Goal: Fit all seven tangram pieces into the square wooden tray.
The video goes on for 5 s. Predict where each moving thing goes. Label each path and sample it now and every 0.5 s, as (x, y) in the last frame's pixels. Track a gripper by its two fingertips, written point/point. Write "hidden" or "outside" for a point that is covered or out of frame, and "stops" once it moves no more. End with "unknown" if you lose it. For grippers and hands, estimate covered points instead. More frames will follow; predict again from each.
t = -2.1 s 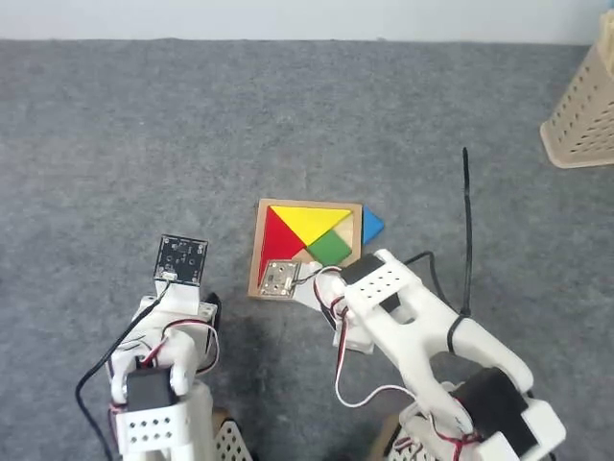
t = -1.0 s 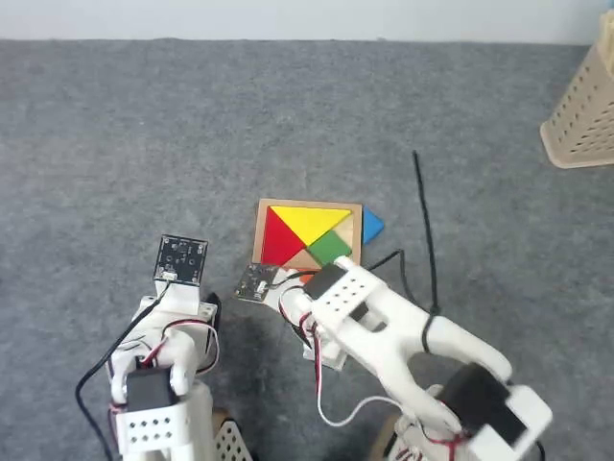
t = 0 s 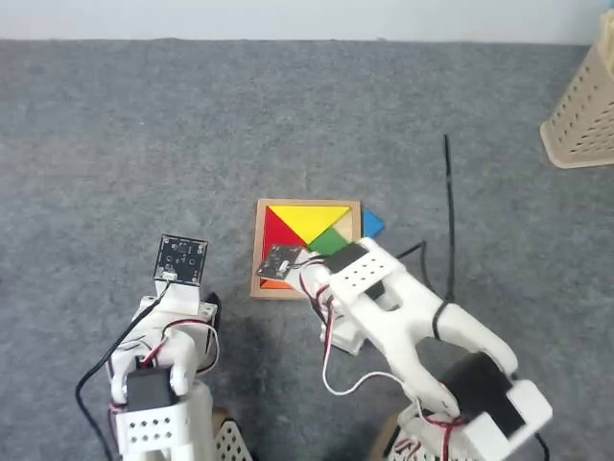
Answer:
purple triangle: hidden hidden (352, 338) (352, 338) hidden hidden (360, 300) hidden hidden hidden hidden
right gripper: (331, 276)/(326, 285) (338, 274)/(333, 283) (343, 268)/(337, 277) (317, 276)/(311, 286) (328, 282)/(322, 291) (347, 271)/(340, 280) (375, 256)/(367, 264) (361, 258)/(355, 266) (354, 265)/(351, 276) stops

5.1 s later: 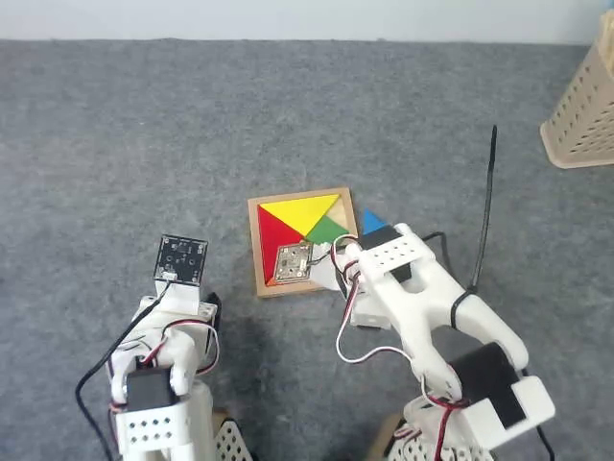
right gripper: (357, 266)/(356, 277) (358, 268)/(356, 279) (336, 243)/(337, 253) (326, 221)/(325, 231) (328, 258)/(323, 267) (324, 293)/(318, 302) (324, 298)/(319, 308) (333, 286)/(326, 296) (346, 268)/(339, 276) (359, 250)/(351, 257) (361, 239)/(356, 248)

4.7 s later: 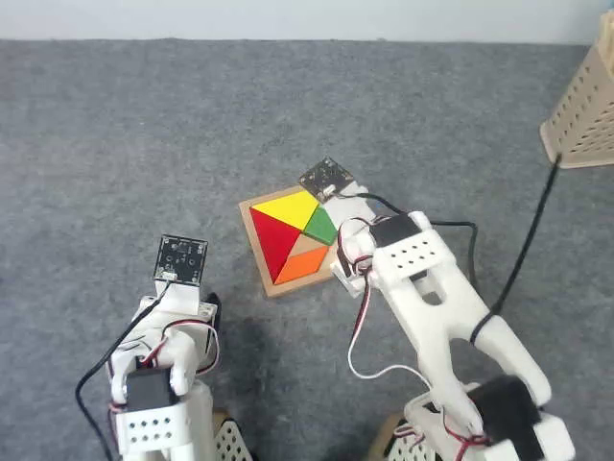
purple triangle: hidden hidden hidden hidden (370, 287) hidden hidden hidden (375, 274) (381, 274) (411, 267)
right gripper: (363, 244)/(354, 252) (361, 236)/(357, 245) (359, 235)/(358, 245) (358, 239)/(356, 249) (356, 245)/(353, 255) (358, 262)/(354, 272) (362, 263)/(357, 273) (372, 266)/(361, 268) (382, 269)/(365, 263) (397, 277)/(375, 267) (436, 275)/(415, 263)

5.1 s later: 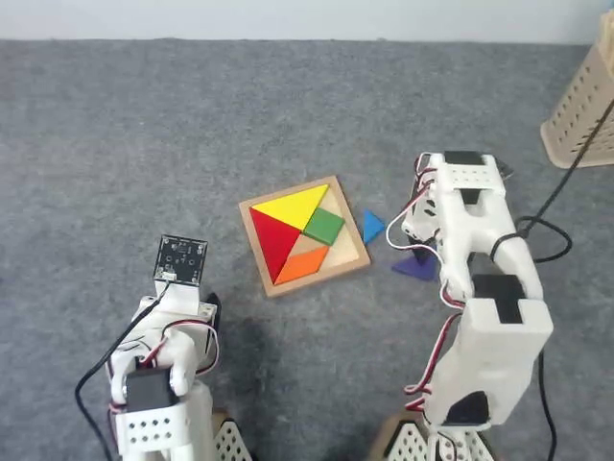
purple triangle: (417, 266) (417, 268) (416, 271) (421, 270) (423, 269) (425, 263) (423, 258) (415, 263) (409, 266) (408, 265) (396, 259)
right gripper: (443, 275)/(423, 262) (440, 275)/(419, 263) (433, 275)/(410, 265) (434, 273)/(409, 268) (435, 271)/(410, 268) (438, 263)/(413, 262) (437, 258)/(412, 258) (428, 263)/(402, 266) (422, 266)/(396, 269) (421, 265)/(396, 269) (409, 259)/(384, 262)

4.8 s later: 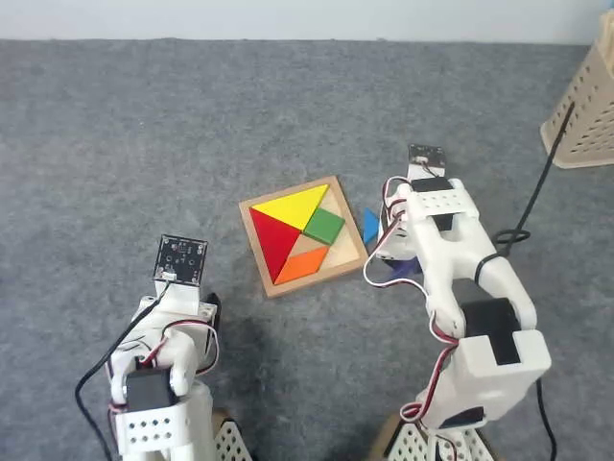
purple triangle: (408, 264) (380, 252) (359, 244) (349, 244) (340, 244) (335, 248) hidden (335, 250) (336, 249) (340, 247) (346, 245)
right gripper: (420, 264)/(395, 268) (393, 250)/(368, 254) (372, 243)/(348, 244) (363, 244)/(339, 243) (354, 246)/(330, 242) (348, 243)/(325, 250) (338, 245)/(318, 259) (344, 243)/(324, 256) (349, 242)/(328, 255) (351, 240)/(330, 253) (354, 238)/(332, 250)

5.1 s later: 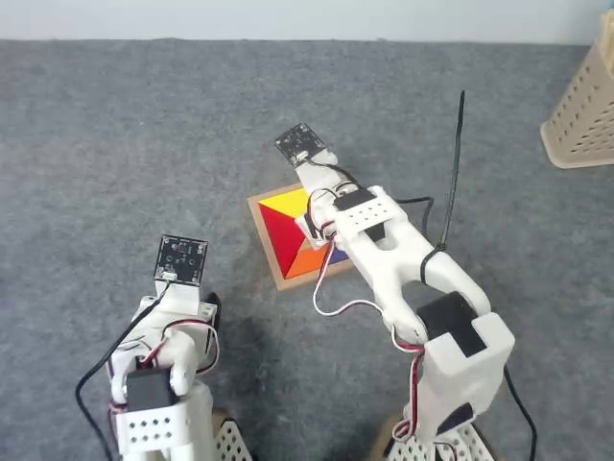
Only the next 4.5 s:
square wooden tray: (313, 230) (313, 230) (313, 230) (313, 231) (310, 241) (308, 250) stops
large red triangle: (284, 235) (284, 235) (284, 235) (284, 236) (280, 243) (277, 250) stops
large yellow triangle: (302, 202) (302, 202) (302, 202) (302, 203) (302, 211) (301, 218) stops
green square: hidden (332, 221) (332, 221) (332, 222) (330, 232) (328, 243) stops
orange parallelogram: (311, 260) (311, 260) (311, 260) (311, 260) (305, 269) (299, 279) stops
purple triangle: (347, 245) (350, 246) (350, 246) (350, 246) (345, 258) (340, 270) stops
right gripper: (355, 237)/(333, 250) (358, 219)/(338, 230) (368, 216)/(349, 226) (366, 222)/(348, 230) (369, 223)/(352, 231) (372, 224)/(355, 232) (385, 226)/(368, 235) (392, 228)/(375, 237) (387, 229)/(370, 238) (382, 230)/(365, 239)

